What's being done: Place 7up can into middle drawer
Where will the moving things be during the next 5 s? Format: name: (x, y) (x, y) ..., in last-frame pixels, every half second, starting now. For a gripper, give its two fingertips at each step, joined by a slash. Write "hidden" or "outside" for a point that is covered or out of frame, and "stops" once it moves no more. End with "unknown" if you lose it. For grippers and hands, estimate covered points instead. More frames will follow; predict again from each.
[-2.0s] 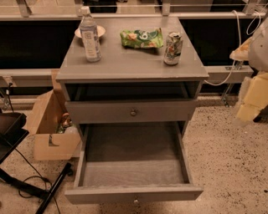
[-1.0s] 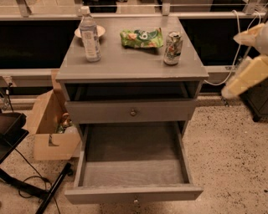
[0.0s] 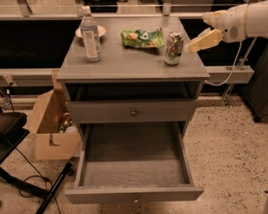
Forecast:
7up can: (174, 48) (174, 48) (173, 48) (173, 48) (173, 47) (170, 48) (168, 48) (174, 47) (189, 43) (193, 49) (172, 73)
robot gripper: (185, 50)/(203, 17) (175, 46)/(194, 21) (170, 46)/(191, 26) (167, 45)/(184, 29) (164, 38)/(171, 27) (159, 38)/(167, 28) (158, 38)/(164, 28) (164, 36)/(170, 26) (179, 32)/(186, 19) (181, 39)/(188, 23) (159, 68)/(165, 51)

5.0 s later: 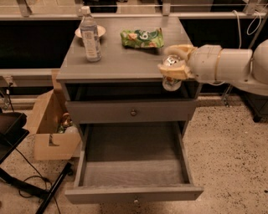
7up can: (172, 73) (162, 92) (158, 110) (157, 128) (155, 145) (156, 153) (155, 158) (153, 160) (152, 161) (149, 163) (142, 170)
robot gripper: (159, 68)/(165, 51) (149, 88)/(155, 73) (146, 107)/(152, 93) (146, 124)/(152, 111) (146, 141)/(152, 129) (147, 150)/(153, 139) (147, 155)/(152, 144) (145, 156)/(151, 145) (144, 158)/(149, 146) (142, 162)/(151, 144) (141, 173)/(158, 138)

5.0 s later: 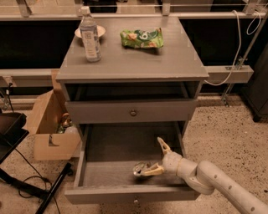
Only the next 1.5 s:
7up can: (142, 170) (128, 166) (129, 164) (130, 166)
robot gripper: (141, 173)/(158, 138) (143, 171)/(161, 135) (155, 176)/(166, 135) (166, 182)/(170, 138)

